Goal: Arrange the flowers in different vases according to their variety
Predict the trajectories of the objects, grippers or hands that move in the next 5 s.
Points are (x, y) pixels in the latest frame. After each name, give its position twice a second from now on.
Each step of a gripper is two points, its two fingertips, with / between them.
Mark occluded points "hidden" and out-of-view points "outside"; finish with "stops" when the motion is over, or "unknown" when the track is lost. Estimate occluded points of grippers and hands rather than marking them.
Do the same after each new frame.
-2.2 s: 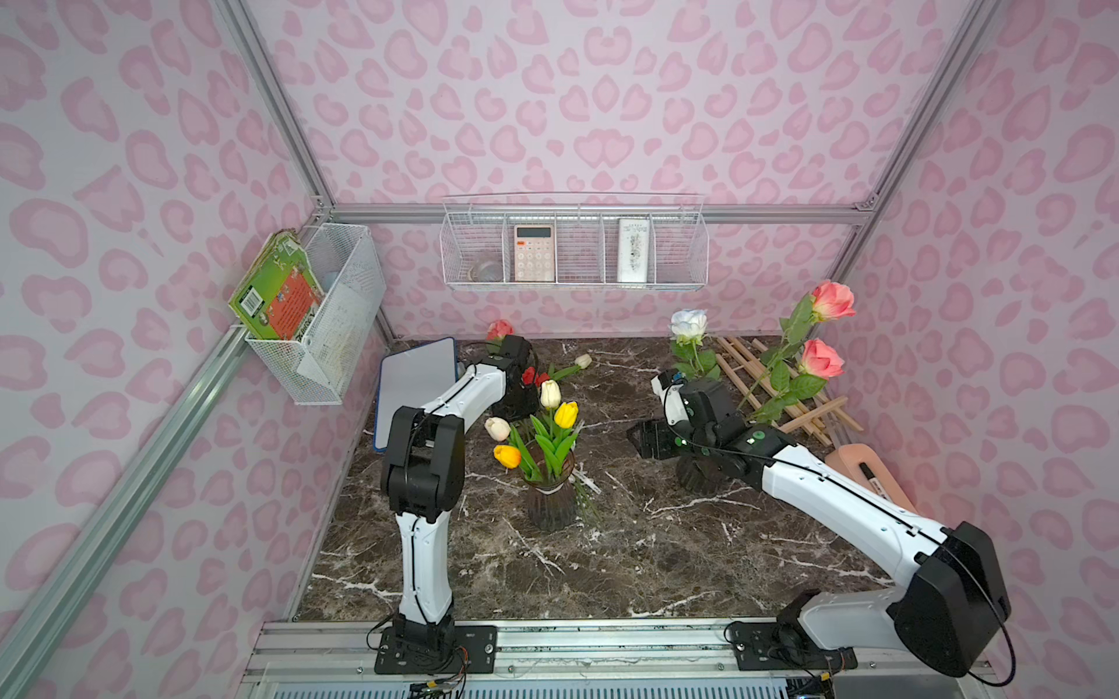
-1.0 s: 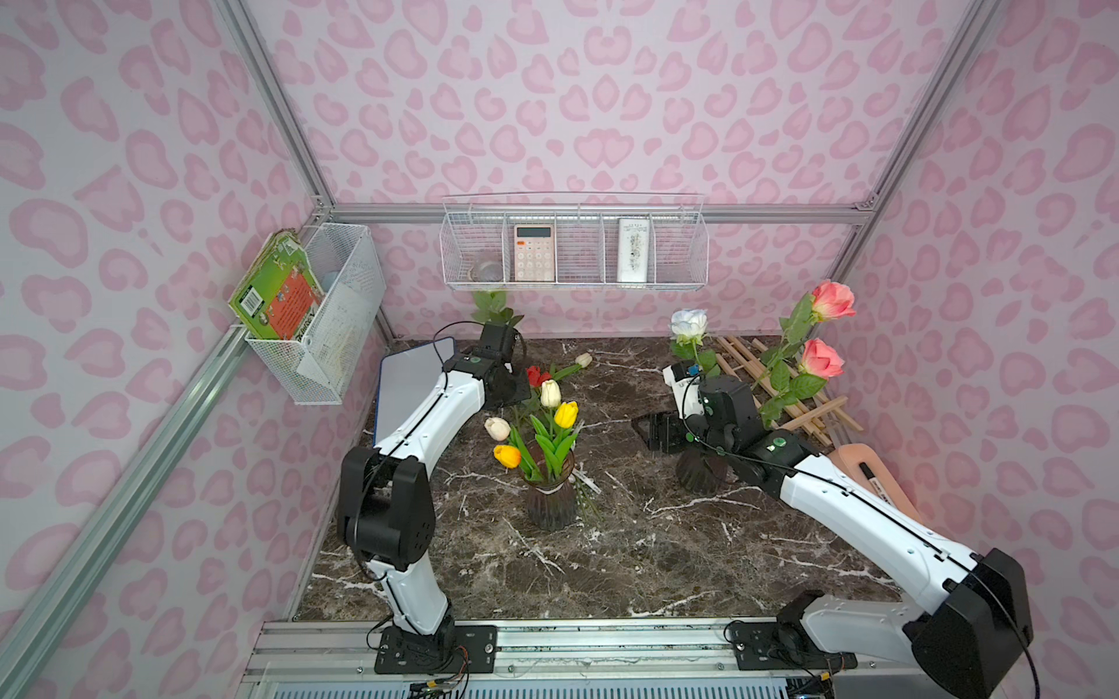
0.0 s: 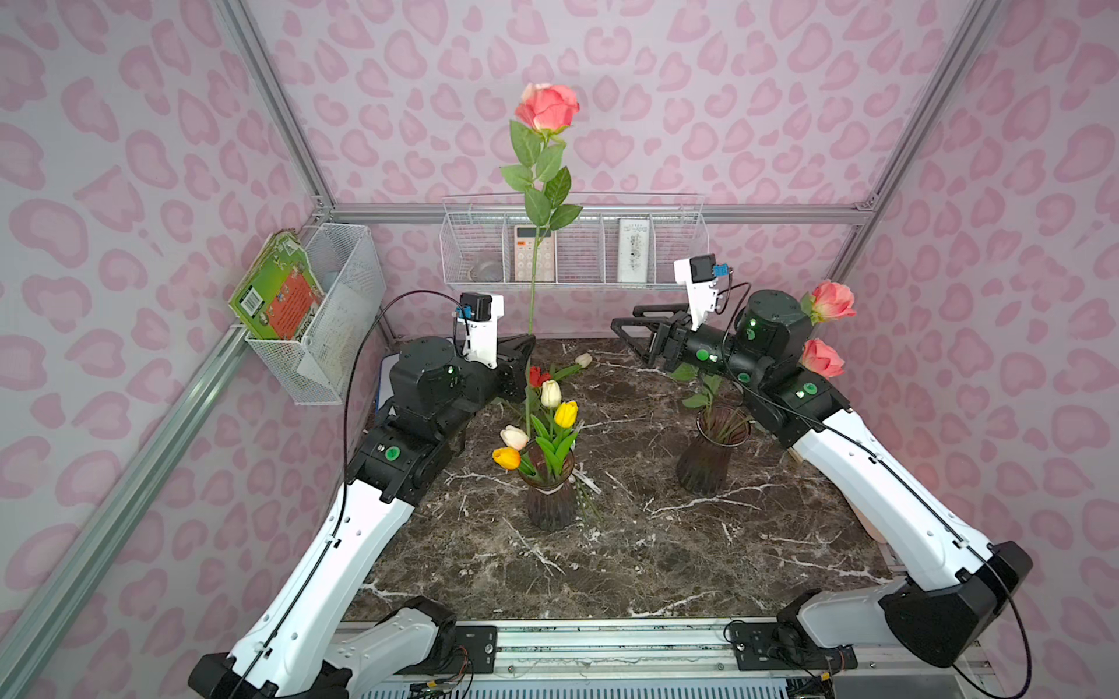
pink rose: (540, 227) (629, 234) (733, 234) (826, 225) (827, 261) (767, 312) (740, 338) (731, 346) stops
white tulip: (553, 377) (553, 377) (553, 377) (553, 377) (553, 377) (553, 377) (553, 377) (553, 377) (551, 377) (534, 366) (574, 331)
robot's left gripper: (526, 336)/(528, 337) (595, 355)/(597, 357) (613, 358)/(629, 371) (525, 336)/(579, 354) (460, 348)/(507, 337) (457, 385)/(495, 366) (485, 408)/(512, 396) (502, 423)/(522, 418) (513, 428)/(520, 426) (524, 413)/(525, 413) (559, 379)/(560, 379)
robot's right gripper: (613, 324)/(633, 312) (610, 308)/(621, 294) (643, 299)/(644, 298) (753, 279)/(755, 278) (768, 296)/(771, 296) (728, 342)/(748, 340) (739, 344)/(781, 340) (722, 365)/(767, 355) (715, 376)/(756, 365) (700, 384)/(736, 373) (666, 378)/(695, 369)

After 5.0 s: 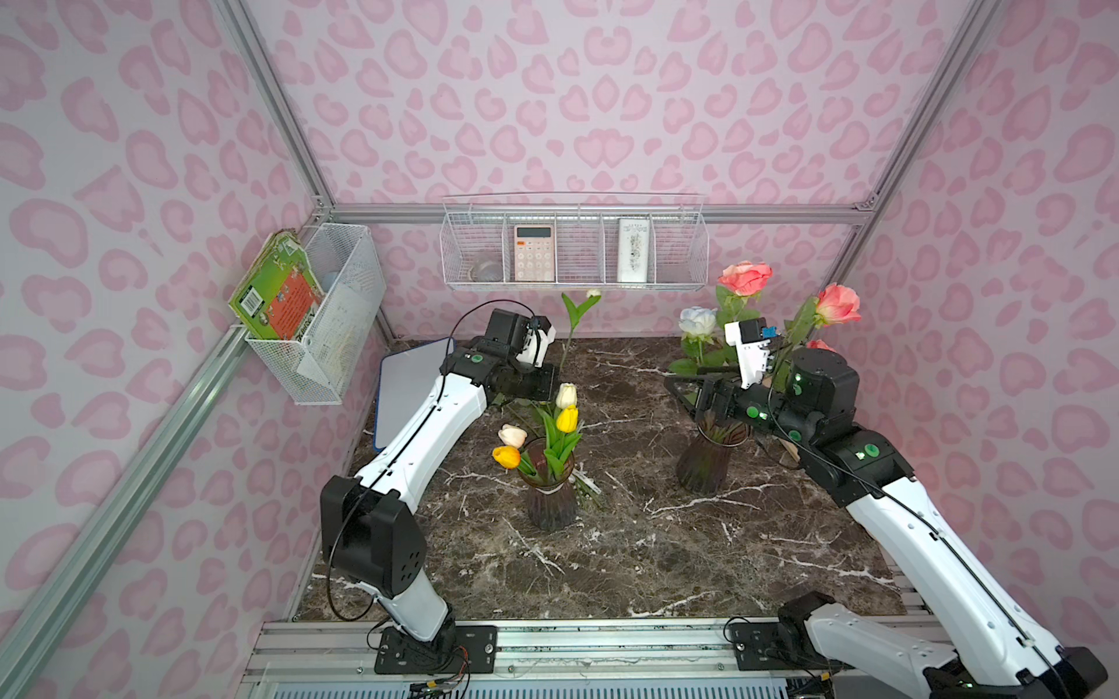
white tulip: (572, 334) (608, 296) (631, 267) (631, 264) (627, 270) (589, 294) (561, 322) (555, 345) (549, 368) (534, 371) (529, 356)
robot's left gripper: (556, 380)/(558, 380) (579, 362)/(580, 362) (589, 362)/(590, 362) (594, 370)/(594, 370) (573, 360)/(592, 368) (472, 364)/(513, 352) (463, 389)/(499, 370) (463, 393)/(499, 373) (473, 397)/(508, 377) (482, 408)/(514, 388) (478, 407)/(510, 388)
robot's right gripper: (667, 380)/(697, 371) (649, 344)/(668, 342) (619, 320)/(630, 314) (610, 303)/(613, 301) (610, 305)/(610, 304) (574, 332)/(574, 331) (524, 374)/(525, 373) (511, 403)/(512, 401) (527, 412)/(543, 390) (527, 404)/(531, 399) (537, 383)/(538, 382)

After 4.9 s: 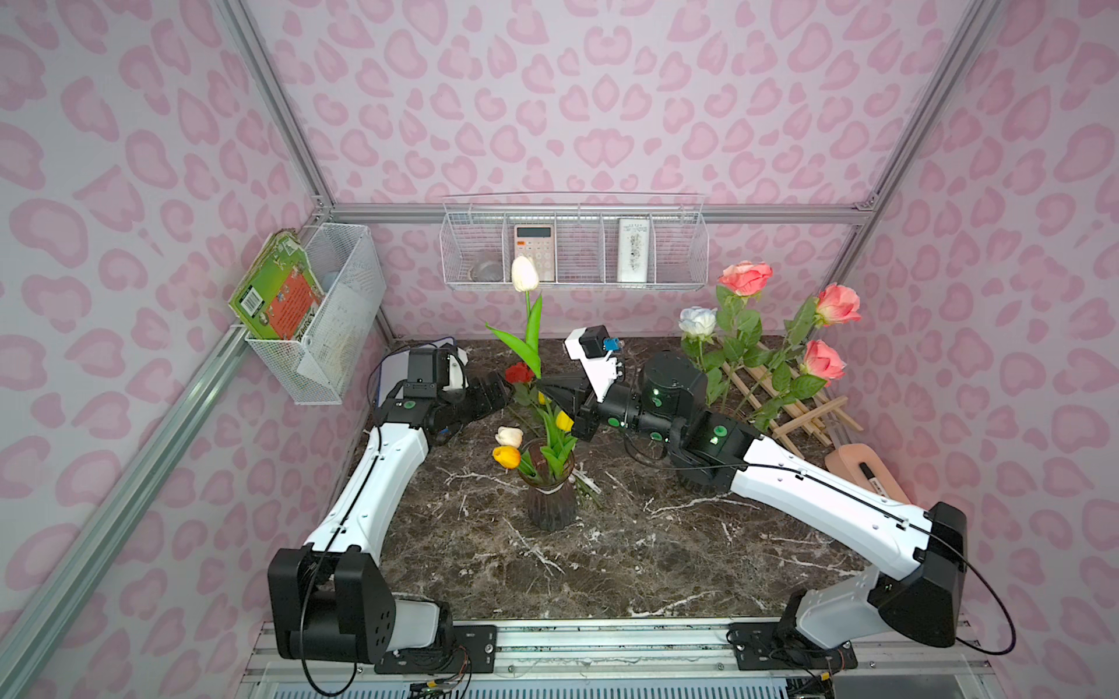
white tulip: (530, 353) (528, 371) (527, 392) (532, 437) (536, 465) stops
pale blue rose: (497, 405) (497, 405) (497, 405) (497, 405) (497, 405) (497, 405) (497, 405) (500, 401) (504, 383) (498, 346) (490, 305)
robot's left gripper: (479, 406)/(512, 386) (472, 413)/(506, 393) (471, 414)/(505, 394) (471, 413)/(505, 394) (475, 407)/(509, 388) (492, 418)/(523, 401) (502, 412)/(522, 402) (509, 406)/(514, 403) (518, 383)/(519, 383) (509, 349)/(511, 348) (497, 321)/(499, 320)
robot's right gripper: (538, 383)/(539, 382) (530, 402)/(530, 401) (533, 424)/(534, 423) (519, 452)/(535, 429) (575, 422)/(599, 401) (623, 380)/(643, 376) (623, 389)/(637, 387) (625, 393)/(637, 390) (633, 401)/(644, 398) (643, 402)/(653, 399) (646, 407)/(656, 405)

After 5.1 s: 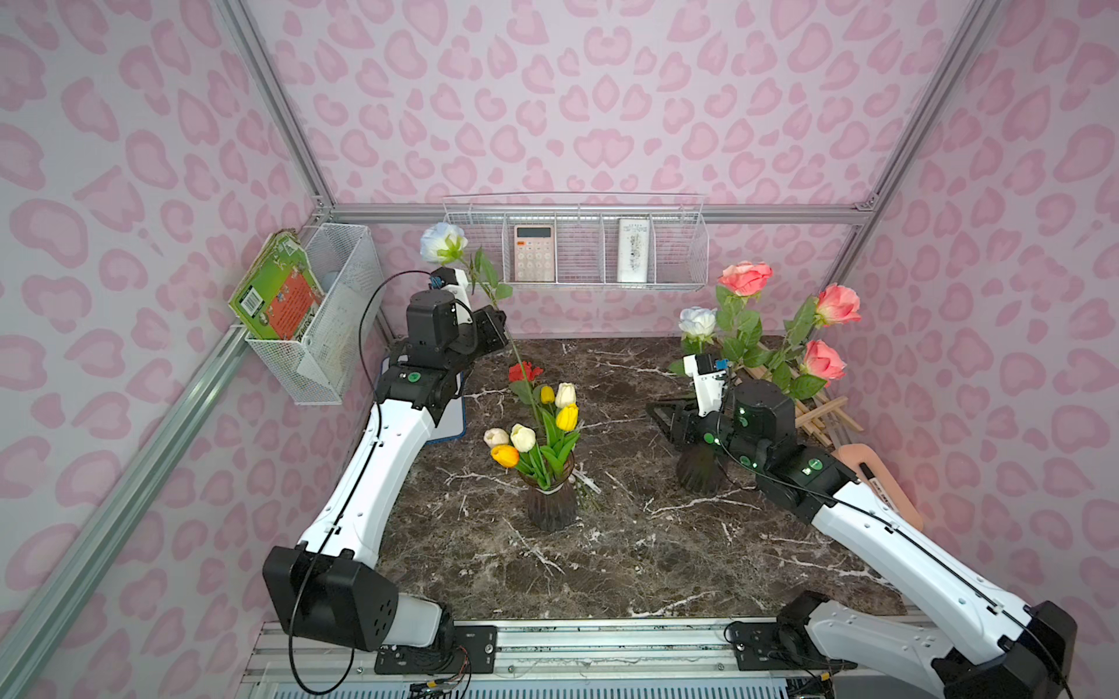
pale blue rose: (488, 297) (553, 233) (645, 223) (709, 261) (750, 311) (771, 349) stops
red rose: (546, 418) (546, 418) (546, 418) (546, 418) (546, 418) (546, 418) (546, 418) (546, 418) (546, 418) (563, 413) (586, 409)
yellow tulip: (563, 433) (563, 433) (563, 433) (563, 433) (563, 433) (563, 433) (563, 433) (563, 433) (563, 433) (578, 426) (598, 421)
robot's left gripper: (499, 312)/(500, 311) (556, 251)/(557, 251) (646, 249)/(647, 249) (714, 272)/(715, 273) (749, 330)/(751, 331) (701, 321)/(739, 344) (541, 332)/(590, 342) (462, 410)/(498, 388) (507, 439)/(532, 416) (554, 417)/(577, 400) (584, 416)/(609, 402)
robot's right gripper: (647, 405)/(658, 402) (707, 393)/(735, 386) (761, 406)/(806, 407) (763, 410)/(812, 412) (748, 412)/(796, 413) (730, 414)/(777, 412) (665, 420)/(705, 408) (620, 436)/(661, 421) (615, 437)/(655, 423) (621, 424)/(663, 415) (624, 418)/(665, 412)

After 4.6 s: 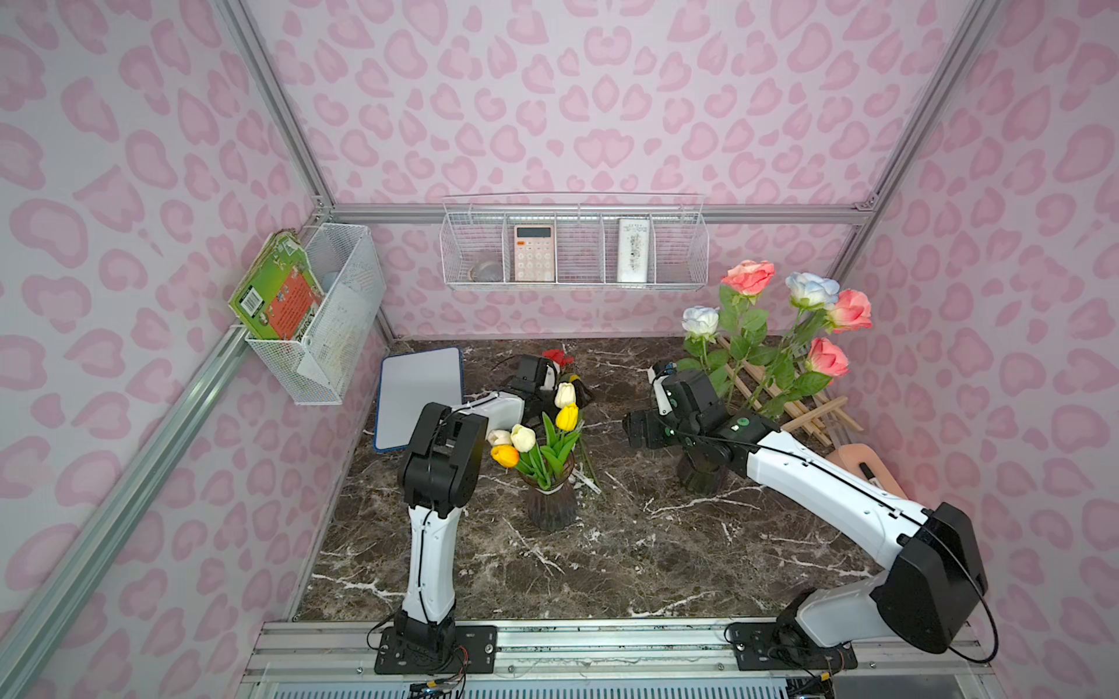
red rose: (570, 411) (586, 409) (586, 409) (586, 409) (586, 408) (586, 407) (581, 397) (597, 372) (657, 317) (776, 278) (747, 312)
robot's left gripper: (571, 412)/(595, 397) (569, 418)/(594, 401) (534, 411)/(560, 394) (513, 424)/(541, 406) (509, 427)/(537, 410) (508, 429)/(536, 411) (505, 428)/(533, 410) (498, 425)/(527, 408) (486, 425)/(520, 406) stops
robot's right gripper: (624, 423)/(666, 415) (621, 418)/(660, 412) (602, 439)/(627, 432) (593, 458)/(609, 453) (594, 468)/(603, 465) (594, 456)/(601, 453) (607, 455)/(609, 455) (614, 438)/(616, 437) (656, 409)/(658, 408) (741, 369)/(743, 369) (725, 391)/(733, 390)

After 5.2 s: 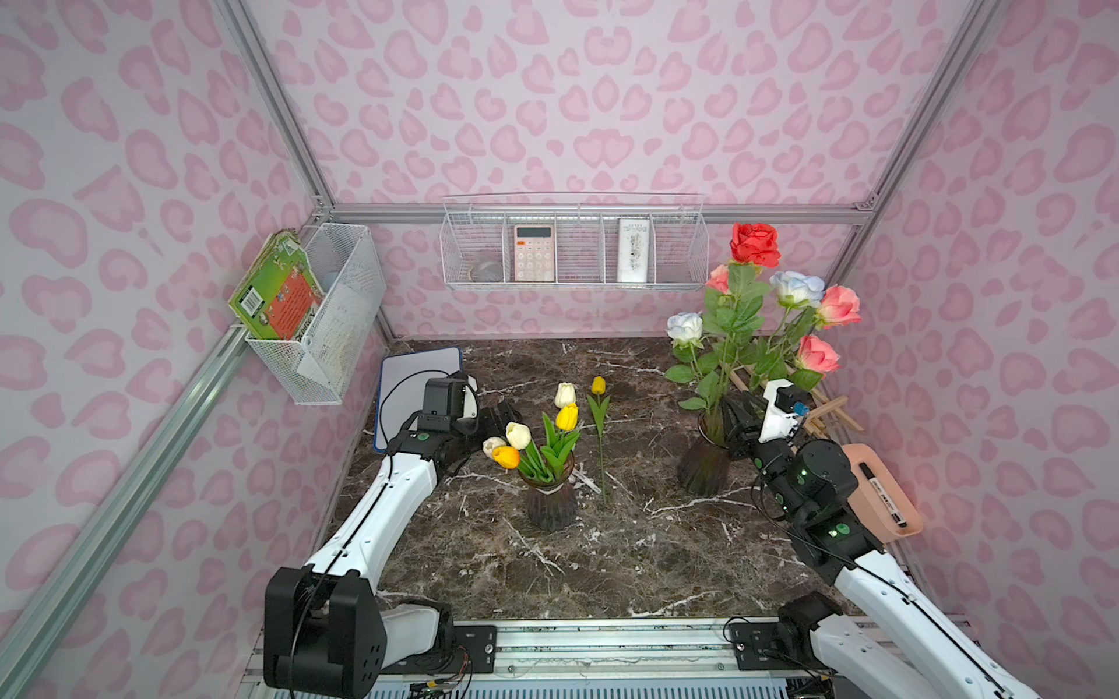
red rose: (738, 323) (726, 355) (719, 374) stops
yellow tulip: (600, 423) (600, 423) (600, 423) (600, 423) (600, 423) (600, 423) (602, 421) (610, 411) (606, 375) (588, 354) (559, 376)
robot's left gripper: (484, 431)/(519, 414) (472, 449)/(509, 431) (472, 465)/(509, 447) (474, 471)/(511, 452) (465, 469)/(502, 450) stops
robot's right gripper: (722, 397)/(741, 394) (719, 405)/(739, 402) (679, 417)/(697, 411) (605, 429)/(627, 421) (588, 415)/(611, 410) (595, 435)/(609, 432) (603, 442)/(605, 442) (612, 429)/(613, 429) (611, 397)/(612, 397) (589, 391)/(590, 391) (555, 406)/(556, 405)

